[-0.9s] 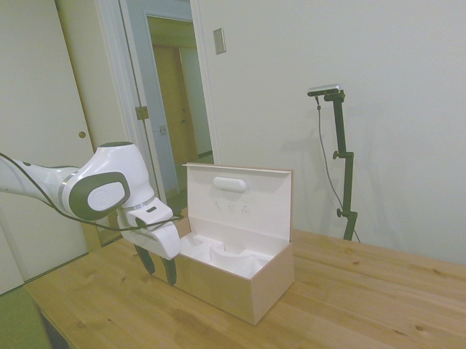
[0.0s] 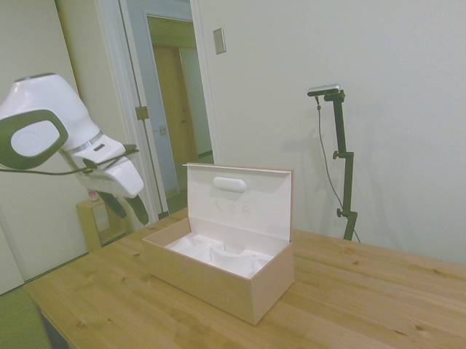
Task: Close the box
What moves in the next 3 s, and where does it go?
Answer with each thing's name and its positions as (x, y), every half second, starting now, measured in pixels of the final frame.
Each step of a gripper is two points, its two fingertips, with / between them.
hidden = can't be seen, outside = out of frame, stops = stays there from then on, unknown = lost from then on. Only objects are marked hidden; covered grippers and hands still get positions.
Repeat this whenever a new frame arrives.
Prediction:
gripper: (144, 223)/(124, 218) (158, 167)/(136, 167) (182, 133)/(161, 136) (212, 129)/(192, 131) (236, 132)/(215, 133) (256, 148)/(235, 148) (251, 183)/(232, 179)

